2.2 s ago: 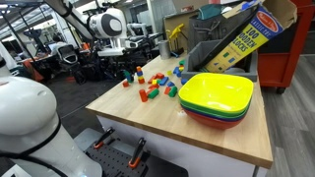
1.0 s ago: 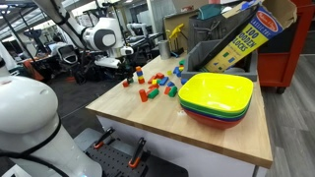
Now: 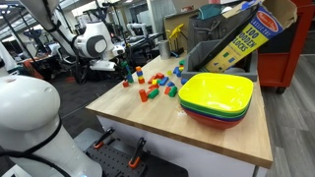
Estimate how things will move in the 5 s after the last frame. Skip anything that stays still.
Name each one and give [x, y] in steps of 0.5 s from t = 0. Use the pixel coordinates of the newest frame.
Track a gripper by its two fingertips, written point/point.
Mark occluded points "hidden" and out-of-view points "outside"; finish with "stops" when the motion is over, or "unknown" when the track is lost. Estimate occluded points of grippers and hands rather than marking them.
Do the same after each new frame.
small red wooden block: [125, 84] [125, 84] [125, 84] [125, 84] [124, 84] [121, 82] [117, 77] [114, 72] [113, 71] [113, 70] [114, 68]
gripper: [126, 79]/[114, 79] [129, 78]/[117, 79] [131, 81]/[119, 82] [131, 83]/[120, 83] [128, 85]/[124, 85] [124, 84]/[120, 84] [121, 78]/[117, 77] [120, 74]/[116, 73] [118, 73]/[114, 72] [117, 71]/[113, 70] [118, 71]/[114, 69]

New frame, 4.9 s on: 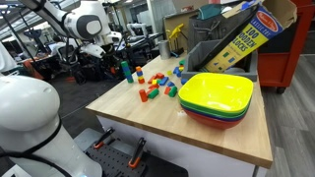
small red wooden block: [113, 70] [118, 63] [124, 56] [127, 55] [129, 57] [130, 60] [130, 61] [131, 61] [132, 61] [133, 62] [134, 63]
gripper: [117, 71]/[113, 70] [122, 64]/[118, 64] [128, 55]/[124, 55] [132, 53]/[128, 54] [134, 57]/[130, 58] [135, 61]/[131, 62] [135, 63]/[131, 63] [135, 62]/[132, 62] [137, 61]/[133, 61] [137, 63]/[134, 63] [138, 64]/[135, 64]

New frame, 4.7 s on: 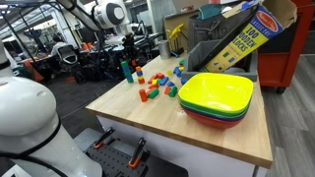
gripper: [137, 64]/[134, 64] [139, 64]/[135, 64] [139, 65]/[135, 65] [139, 66]/[136, 66] [139, 66]/[136, 65] [140, 66]/[135, 65] [142, 65]/[133, 63] [141, 64]/[133, 62] [139, 64]/[130, 61] [139, 64]/[130, 61] [139, 61]/[131, 58]

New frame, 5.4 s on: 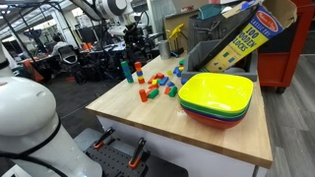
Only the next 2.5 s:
gripper: [143, 53]/[134, 51] [149, 49]/[138, 48] [158, 51]/[146, 51] [160, 56]/[148, 56] stops

